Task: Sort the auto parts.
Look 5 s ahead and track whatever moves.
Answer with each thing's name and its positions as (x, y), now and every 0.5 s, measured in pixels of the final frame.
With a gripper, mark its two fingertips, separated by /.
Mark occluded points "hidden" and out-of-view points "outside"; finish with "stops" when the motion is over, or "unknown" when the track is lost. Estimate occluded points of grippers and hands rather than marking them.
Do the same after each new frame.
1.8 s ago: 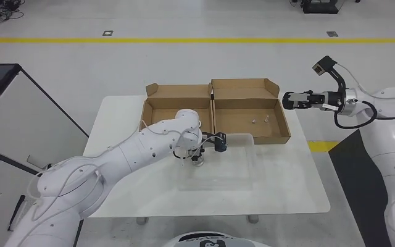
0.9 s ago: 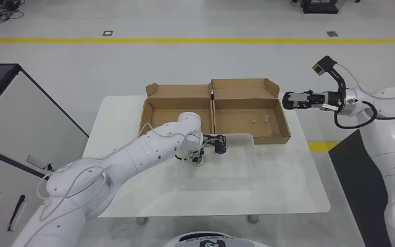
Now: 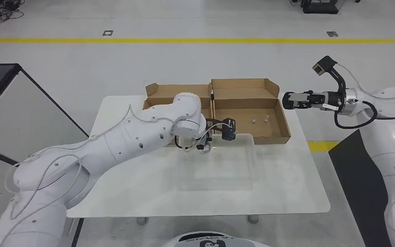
silver metal ring: (205, 148) (201, 141) (198, 134) (192, 129) (176, 119) (149, 114) (118, 113) (124, 116) (126, 118) (108, 115) (128, 119)
robot's left gripper: (204, 143)/(204, 143) (205, 138)/(205, 139) (200, 125)/(200, 126) (195, 126)/(195, 126) (184, 112)/(184, 112) (164, 103)/(163, 104) (140, 102)/(139, 103) (127, 103)/(126, 104) (150, 112)/(150, 113) (115, 102)/(114, 103) (149, 110)/(149, 111)

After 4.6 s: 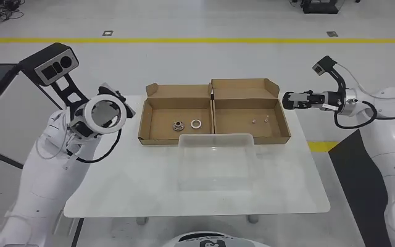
silver metal ring: (105, 114) (133, 120) (148, 120) (163, 119) (178, 117) (190, 108) (203, 99) (184, 105) (169, 111) (163, 117) (162, 123)
robot's left gripper: (120, 102)/(119, 103) (144, 110)/(143, 111) (115, 104)/(114, 105) (119, 103)/(118, 104) (191, 111)/(191, 111) (219, 90)/(219, 91) (201, 95)/(202, 95) (177, 102)/(178, 102) (166, 107)/(166, 107) (161, 114)/(161, 115) (159, 119)/(159, 120)

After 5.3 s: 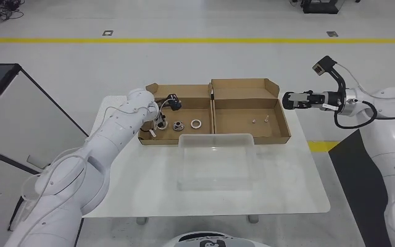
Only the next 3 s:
robot's left gripper: (161, 121)/(161, 122) (157, 115)/(164, 129) (162, 96)/(172, 120) (198, 94)/(206, 127) (186, 92)/(194, 135) (165, 89)/(174, 135) (165, 89)/(174, 135)

